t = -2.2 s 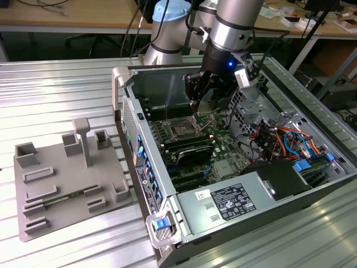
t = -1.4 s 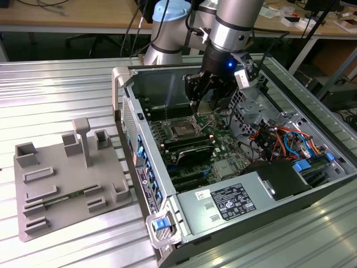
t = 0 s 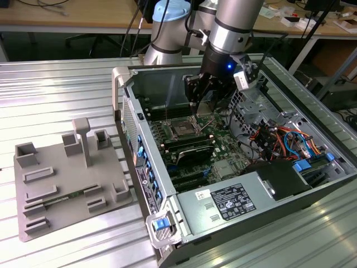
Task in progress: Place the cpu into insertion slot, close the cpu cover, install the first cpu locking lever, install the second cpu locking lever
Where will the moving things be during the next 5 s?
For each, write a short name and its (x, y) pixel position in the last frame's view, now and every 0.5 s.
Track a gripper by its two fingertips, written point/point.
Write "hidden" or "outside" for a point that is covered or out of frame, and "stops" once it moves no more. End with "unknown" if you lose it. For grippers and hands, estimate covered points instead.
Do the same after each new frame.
square silver CPU: (204, 109) (204, 109) (204, 109) (203, 110) (203, 110) (201, 110) (200, 111) (199, 112) stops
gripper: (210, 108)/(196, 110) (210, 108)/(195, 110) (210, 109)/(195, 111) (210, 109)/(195, 111) (209, 109)/(195, 111) (209, 109)/(194, 111) (206, 110)/(192, 112) (206, 110)/(191, 112) stops

